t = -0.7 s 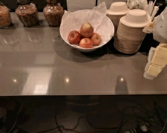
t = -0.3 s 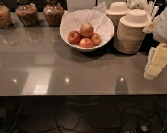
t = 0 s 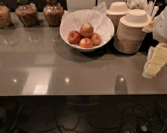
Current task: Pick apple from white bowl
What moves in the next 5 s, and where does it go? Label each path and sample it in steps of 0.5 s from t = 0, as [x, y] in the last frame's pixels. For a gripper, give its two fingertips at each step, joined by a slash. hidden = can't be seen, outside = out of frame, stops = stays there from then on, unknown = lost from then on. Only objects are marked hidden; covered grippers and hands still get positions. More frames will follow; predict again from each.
robot gripper: [148, 76]/[146, 75] [133, 70]/[131, 69] [116, 58]/[114, 55] [105, 48]/[104, 45] [95, 37]/[94, 35] [87, 37]/[86, 35] [84, 39]/[84, 35] [83, 40]/[84, 36] [83, 41]/[84, 36] [83, 41]/[84, 35] [82, 40]/[85, 34]

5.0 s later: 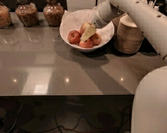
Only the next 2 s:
red-yellow apple: [86, 29] [87, 29] [88, 30] [91, 29] [93, 28]
robot gripper: [82, 40]/[85, 34] [85, 39]/[86, 33] [87, 38]/[87, 33] [89, 38]/[90, 32] [91, 37]/[92, 31]

